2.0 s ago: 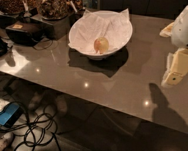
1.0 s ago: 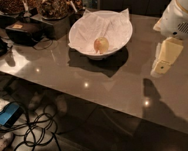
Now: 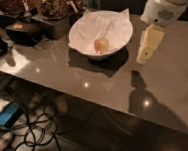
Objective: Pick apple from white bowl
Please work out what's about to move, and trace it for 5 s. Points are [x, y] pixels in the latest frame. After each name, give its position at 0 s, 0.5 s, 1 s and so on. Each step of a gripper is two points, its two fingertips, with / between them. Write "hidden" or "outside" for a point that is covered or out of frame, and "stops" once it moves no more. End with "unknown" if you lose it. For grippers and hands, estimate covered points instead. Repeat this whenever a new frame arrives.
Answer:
robot gripper with yellow fingers: [141, 62]/[142, 19] [126, 51]/[128, 14] [122, 47]/[124, 12] [118, 41]/[122, 13] [114, 35]/[120, 14] [111, 35]/[118, 17] [107, 35]/[115, 21] [103, 37]/[111, 24] [101, 40]/[109, 27] [100, 42]/[108, 29] [98, 44]/[107, 31]

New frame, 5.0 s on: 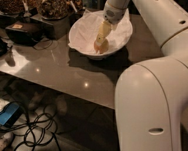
red-yellow apple: [101, 45] [101, 45] [101, 45] [101, 45] [101, 45] [101, 45] [101, 45] [101, 46] [101, 46] [101, 44] [103, 40]
robot gripper with yellow fingers: [98, 44]/[107, 31] [99, 47]/[107, 34] [99, 48]/[107, 35] [98, 49]/[106, 36] [96, 51]/[105, 38] [96, 51]/[105, 39] [97, 52]/[105, 40] [98, 53]/[104, 40] [98, 54]/[104, 41] [99, 52]/[104, 40] [100, 50]/[106, 35]

